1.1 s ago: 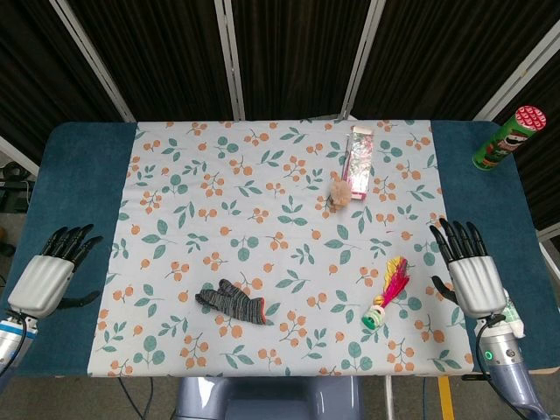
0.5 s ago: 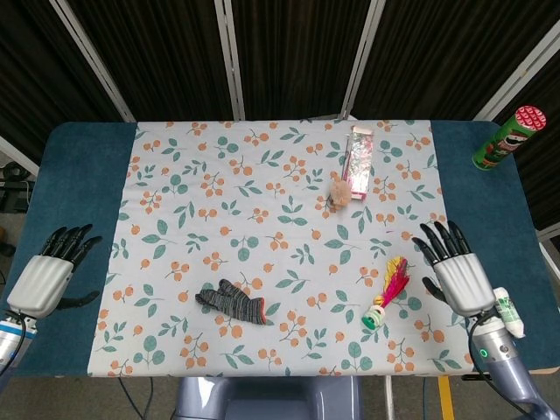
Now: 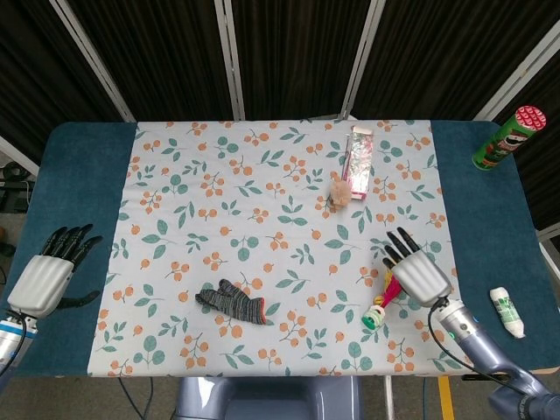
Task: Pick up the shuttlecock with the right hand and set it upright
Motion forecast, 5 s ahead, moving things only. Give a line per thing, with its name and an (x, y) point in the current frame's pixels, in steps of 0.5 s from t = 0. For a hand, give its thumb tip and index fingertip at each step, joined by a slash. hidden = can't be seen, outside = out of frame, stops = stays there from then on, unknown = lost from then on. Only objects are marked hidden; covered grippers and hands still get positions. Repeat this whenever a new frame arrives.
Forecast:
colorful feather shuttlecock: (387, 291) (387, 291) (387, 291) (387, 291) (387, 291) (387, 291) (387, 291) (387, 291) (389, 282) (405, 263) (425, 248)
right robot hand: (396, 283)/(384, 260) (398, 280)/(382, 256) (399, 279)/(384, 255) (399, 278)/(384, 255) (395, 276)/(381, 258) (393, 274)/(382, 260) (391, 272)/(383, 263) (391, 271)/(384, 264) (395, 263)/(388, 256) (409, 251)/(401, 243) (423, 242)/(415, 233)

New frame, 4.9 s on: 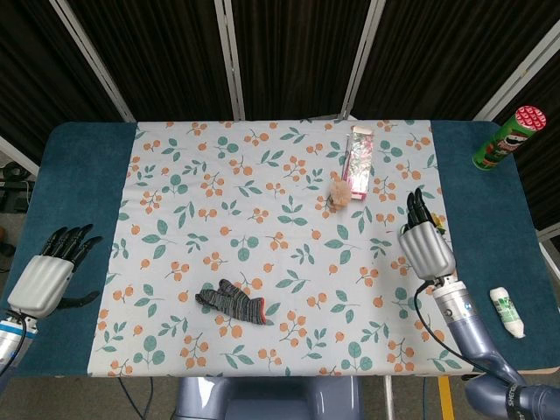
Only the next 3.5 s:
colorful feather shuttlecock: (425, 249) (422, 246) (430, 241) (435, 237) (435, 238) (429, 239) stops
right robot hand: (423, 242)/(415, 234) (426, 241)/(419, 231) (430, 241)/(423, 232) (434, 241)/(426, 231) (432, 242)/(424, 232) (426, 244)/(414, 226) (423, 246)/(410, 215) (440, 258)/(435, 213)

